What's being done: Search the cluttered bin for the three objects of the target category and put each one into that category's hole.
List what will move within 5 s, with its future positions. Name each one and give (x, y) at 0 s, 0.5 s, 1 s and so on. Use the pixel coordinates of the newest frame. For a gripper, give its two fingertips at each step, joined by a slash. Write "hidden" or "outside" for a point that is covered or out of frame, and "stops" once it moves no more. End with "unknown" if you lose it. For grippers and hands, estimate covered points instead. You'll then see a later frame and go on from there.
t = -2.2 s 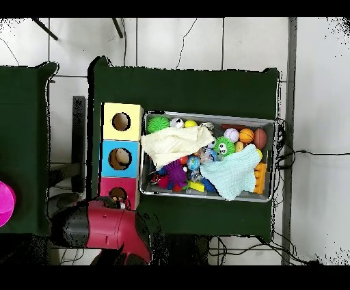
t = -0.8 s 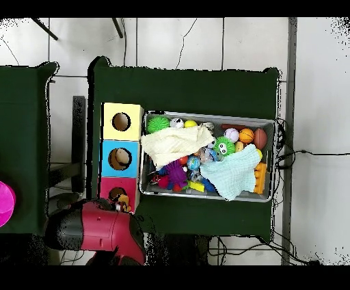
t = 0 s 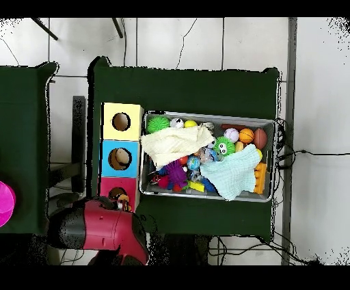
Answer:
gripper: (115, 199)/(126, 200) (115, 198)/(127, 199) (123, 194)/(134, 196) (137, 191)/(137, 191) (137, 191)/(137, 191) (139, 190)/(139, 190) (143, 187)/(143, 187) (138, 185)/(150, 188) (141, 181)/(152, 184) (140, 182)/(151, 185) (137, 186)/(150, 189)

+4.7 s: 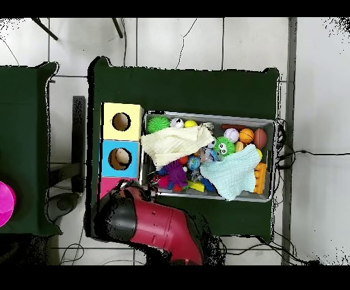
gripper: (138, 182)/(151, 185) (137, 190)/(150, 193) (144, 188)/(157, 191) (148, 187)/(160, 190) (146, 185)/(159, 188) (148, 189)/(160, 192) (150, 197)/(162, 200) (152, 205)/(164, 209) (155, 213)/(167, 216) (157, 221)/(168, 223) (159, 222)/(171, 223)

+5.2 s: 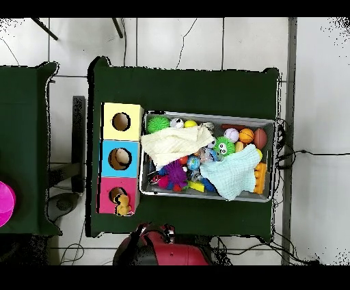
gripper: (157, 223)/(168, 224) (149, 229)/(160, 229) (150, 230)/(161, 230) (147, 232)/(158, 231) (145, 234)/(156, 233) (140, 235)/(151, 234) (135, 234)/(145, 234) (133, 230)/(144, 230) (125, 229)/(135, 229) (119, 224)/(130, 224) (117, 216)/(128, 217)

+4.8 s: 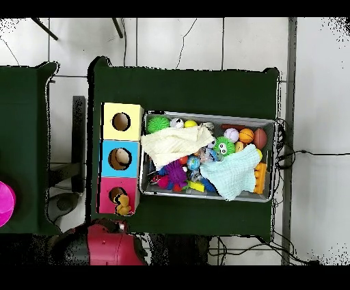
small tan plush toy: (123, 205) (123, 205) (124, 204) (129, 201) stops
gripper: (117, 219)/(128, 219) (117, 214)/(128, 214) (117, 213)/(129, 214) (129, 208)/(140, 210) (136, 208)/(147, 210) (136, 208)/(147, 210) (136, 207)/(146, 210) (135, 205)/(146, 207) (138, 208)/(150, 211) (145, 206)/(157, 210) (147, 206)/(158, 209)

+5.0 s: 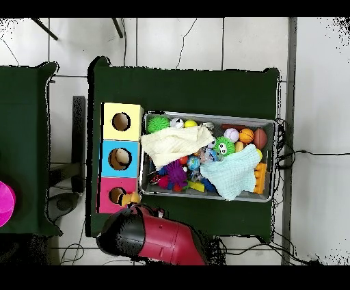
small tan plush toy: (130, 199) (130, 199) (130, 199) (130, 199) (129, 199) (128, 198) (127, 198) (127, 197) (125, 195) (124, 193) (125, 192)
gripper: (147, 206)/(158, 209) (147, 204)/(159, 207) (154, 204)/(155, 204) (155, 204)/(155, 204) (150, 204)/(150, 204) (140, 207)/(140, 207) (142, 205)/(142, 205) (140, 203)/(140, 203) (132, 198)/(132, 198) (129, 194)/(129, 194) (135, 190)/(135, 190)

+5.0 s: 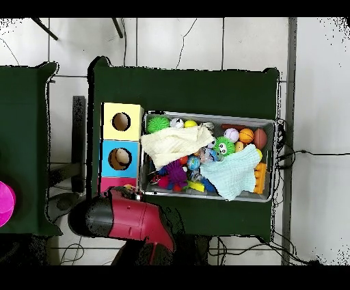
gripper: (135, 190)/(135, 190) (133, 194)/(133, 194) (140, 191)/(140, 191) (158, 186)/(158, 186) (175, 181)/(175, 181) (181, 180)/(181, 180) (187, 178)/(187, 178) (201, 178)/(201, 178) (220, 181)/(220, 181) (227, 184)/(227, 184) (224, 183)/(224, 183)

